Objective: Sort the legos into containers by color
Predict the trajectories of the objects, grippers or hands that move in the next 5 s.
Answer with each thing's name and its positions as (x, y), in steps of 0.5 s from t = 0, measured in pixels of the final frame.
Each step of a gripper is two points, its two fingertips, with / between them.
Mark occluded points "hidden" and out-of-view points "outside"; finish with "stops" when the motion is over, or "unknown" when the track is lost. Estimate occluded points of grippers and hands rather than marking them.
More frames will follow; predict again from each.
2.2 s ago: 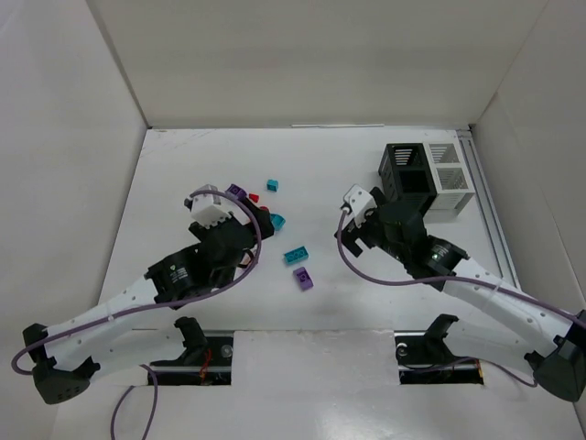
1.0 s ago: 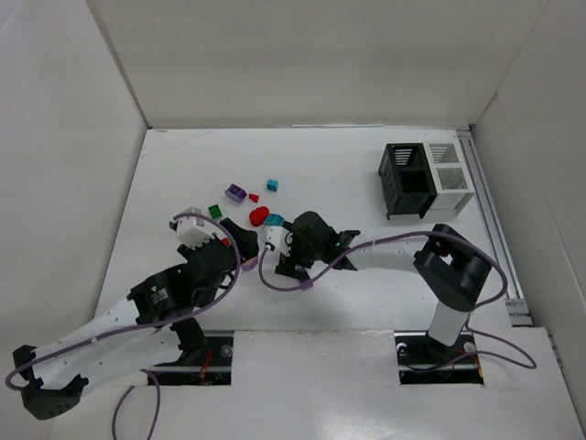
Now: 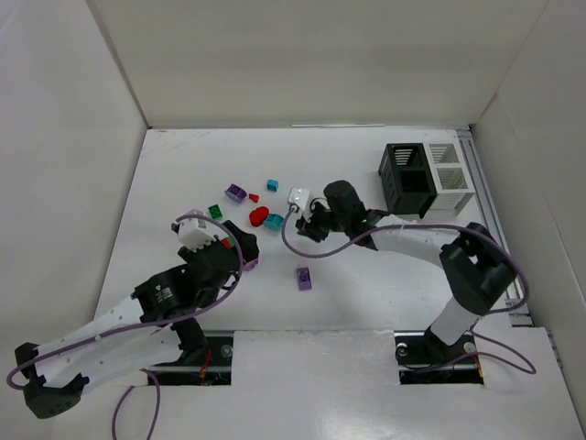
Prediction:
rounded teal lego brick: (274, 222) (274, 222) hidden hidden hidden (274, 223) (276, 225) (291, 224) (326, 214) hidden hidden
robot's left gripper: (224, 251)/(254, 235) (231, 242)/(264, 228) (240, 223)/(273, 213) (244, 225)/(277, 217) (257, 225)/(289, 218) (264, 231)/(290, 215) (267, 231)/(277, 223) (295, 223)/(303, 222) (324, 214)/(331, 222) (334, 224)/(342, 233) (334, 217)/(342, 224)
robot's right gripper: (298, 232)/(301, 221) (389, 151)/(398, 144) (427, 142)/(437, 137) (423, 143)/(450, 131) (423, 160)/(452, 147) (419, 166)/(449, 153) (420, 167)/(450, 154) (400, 180)/(425, 165) (351, 219)/(358, 199) (339, 223)/(344, 206) (335, 220)/(341, 210)

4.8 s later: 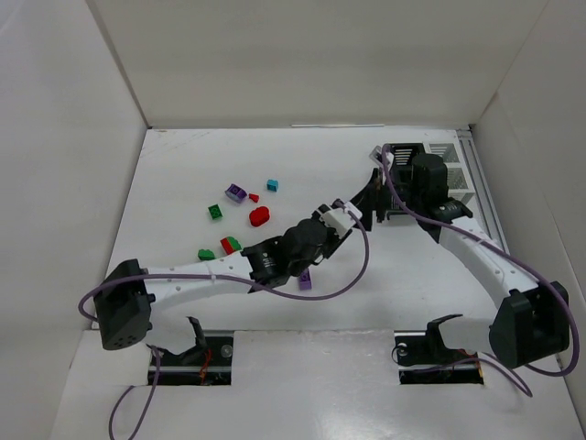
rounded teal lego brick: hidden hidden hidden hidden (396, 162) (436, 129) (452, 139) (462, 149) stops
robot's left gripper: (332, 220)/(341, 227) (331, 216)/(340, 223) (328, 214)/(337, 222) (323, 202)/(348, 220) (305, 205)/(340, 221) (242, 199)/(274, 191) (240, 205)/(270, 196) (236, 213)/(266, 201) stops
robot's right gripper: (337, 221)/(343, 207) (335, 220)/(340, 211) (330, 221)/(332, 215) (335, 214)/(338, 209) (397, 158)/(405, 154) (440, 126)/(452, 123) (445, 137)/(467, 131) (435, 126)/(467, 112) (476, 141)/(507, 134) (452, 138)/(478, 130) (450, 139)/(477, 135)

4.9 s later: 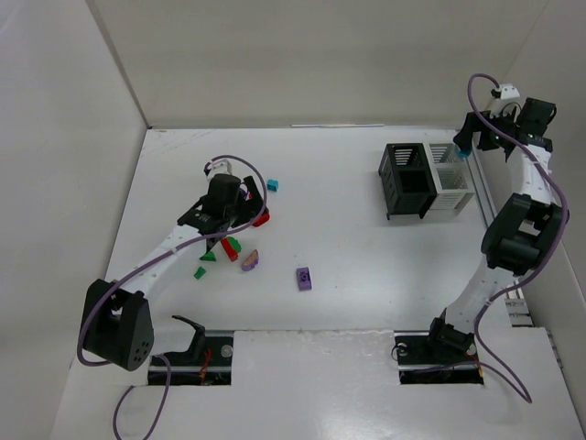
rounded teal lego brick: (462, 150) (452, 154) (443, 158) stops
small teal lego cube: (272, 185) (272, 185) (272, 185) (272, 185) hidden hidden (291, 159) (400, 137) hidden (447, 153) hidden
robot's left gripper: (234, 216)/(264, 205) (233, 216)/(263, 205) (231, 216)/(261, 204) (212, 222)/(241, 204) (209, 226)/(237, 207) (211, 227)/(238, 208) (215, 230)/(243, 212) (221, 230)/(248, 212) (216, 225)/(242, 206) (218, 210)/(241, 190) (222, 204)/(243, 184)
robot's right gripper: (454, 138)/(481, 134) (431, 143)/(453, 139) (418, 138)/(441, 128) (280, 172)/(288, 145) (272, 191)/(279, 168) (271, 188)/(275, 178) (274, 185)/(277, 179) (417, 125)/(424, 121) (436, 145)/(444, 142) (440, 145)/(458, 140) (432, 145)/(463, 132)

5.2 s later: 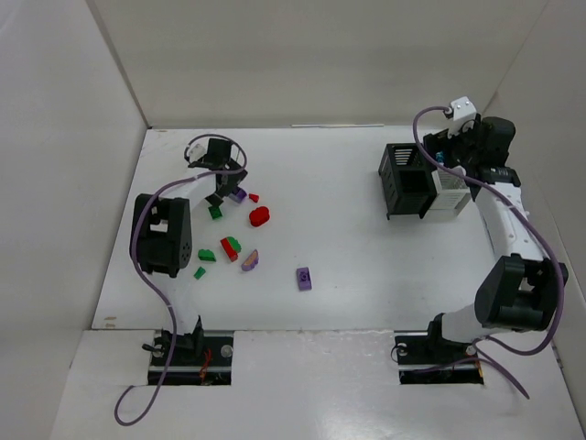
rounded purple lego brick: (235, 192) (239, 193) (262, 183) (275, 188) (281, 192) hidden hidden hidden (282, 202) (287, 206) (277, 200)
robot's left gripper: (222, 200)/(240, 180) (232, 195)/(238, 188) (256, 180)/(262, 173) (279, 197)/(285, 188) (278, 192)/(283, 183) (274, 194)/(279, 185) (271, 193)/(276, 184) (264, 195)/(269, 186) (270, 197)/(274, 188) (261, 198)/(273, 176) (258, 203)/(280, 179)
robot's right gripper: (423, 152)/(453, 139) (407, 161)/(434, 145) (305, 218)/(314, 185) (281, 212)/(293, 180) (278, 202)/(286, 180) (273, 201)/(279, 182) (271, 200)/(277, 183) (265, 203)/(271, 185) (271, 207)/(277, 189) (299, 197)/(299, 197) (313, 205)/(317, 192)

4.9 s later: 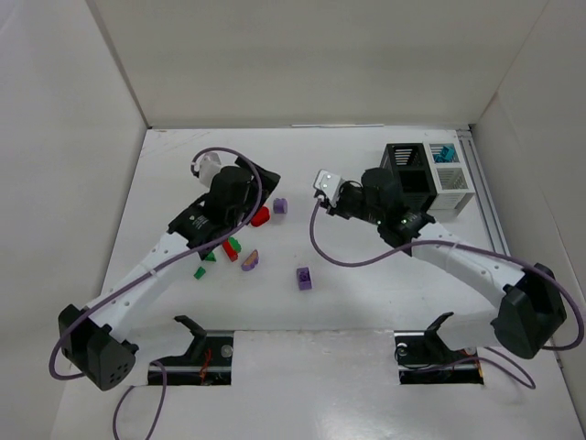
rounded purple lego brick: (280, 206) (259, 170) (257, 166) hidden hidden hidden hidden hidden hidden hidden hidden
robot's left gripper: (259, 200)/(277, 176) (235, 210)/(259, 184) (210, 215)/(231, 188) (205, 214)/(226, 186) (201, 213)/(223, 186) (204, 216)/(227, 191) (222, 232)/(248, 212) (226, 245)/(253, 226) (229, 249)/(255, 231) (234, 255)/(262, 238) (238, 252)/(266, 235)
robot's right gripper: (319, 198)/(321, 191) (288, 219)/(297, 192) (252, 183)/(267, 161) (247, 177)/(268, 164) (250, 172)/(261, 167) (286, 166)/(297, 157) (426, 166)/(443, 161) (440, 181)/(456, 177) (440, 178)/(474, 170) (456, 155)/(498, 152) (429, 167)/(463, 158)

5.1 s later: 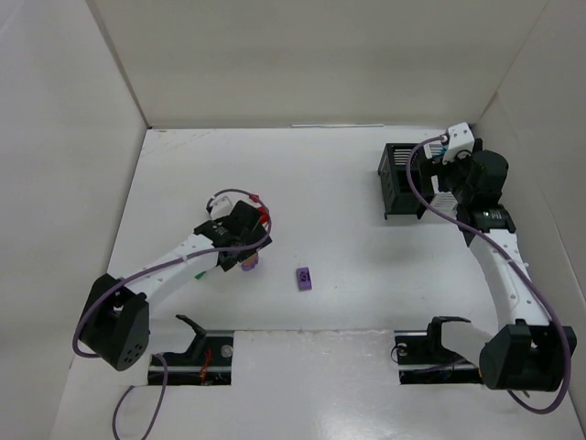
purple and orange curved lego: (250, 260) (250, 260) (264, 259) (287, 231) (301, 202) (306, 200) (305, 196) (302, 192) (325, 183) (423, 162) hidden
robot's left gripper: (236, 259)/(264, 242) (242, 263)/(263, 255) (258, 261)/(265, 259) (283, 216)/(290, 213) (306, 199)/(311, 194) (309, 198)/(313, 193) (303, 195)/(307, 190) (301, 196)/(307, 188) (291, 208)/(313, 188) (270, 228)/(300, 214) (278, 252)/(311, 245)
robot's right gripper: (421, 168)/(455, 156) (412, 177)/(443, 164) (395, 185)/(425, 169) (365, 230)/(384, 202) (317, 226)/(328, 199) (307, 211)/(316, 191) (301, 205)/(310, 184) (298, 203)/(302, 193) (325, 187)/(330, 177) (429, 169)/(441, 167) (450, 177)/(463, 176)

